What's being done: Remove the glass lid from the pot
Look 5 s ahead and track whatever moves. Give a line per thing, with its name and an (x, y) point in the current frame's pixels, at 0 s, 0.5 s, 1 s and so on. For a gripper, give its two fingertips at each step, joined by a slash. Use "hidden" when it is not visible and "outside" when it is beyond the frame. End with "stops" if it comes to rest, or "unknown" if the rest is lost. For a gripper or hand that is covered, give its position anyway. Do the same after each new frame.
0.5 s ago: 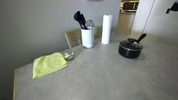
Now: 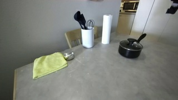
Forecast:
gripper: outside/(171, 12) (164, 22)/(156, 28) (162, 22)/(154, 28) (155, 21)/(152, 26) (146, 24)/(146, 28) (142, 26)/(143, 30) (136, 34)/(137, 37) (131, 37)/(131, 40) (132, 38)/(133, 42) (132, 39)/(133, 42) (132, 41)/(132, 43)

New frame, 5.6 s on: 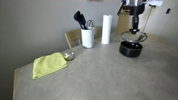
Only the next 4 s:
glass lid with black knob: (134, 36) (126, 40) (119, 49) (111, 61) (107, 64) (105, 66) stops
gripper: (134, 32)/(134, 34) (127, 33)/(127, 36) (115, 46)/(114, 50) (111, 58)/(110, 62) (107, 60)/(105, 64) (107, 61)/(104, 64) (108, 58)/(104, 64) (107, 49)/(103, 57) (110, 39)/(106, 46)

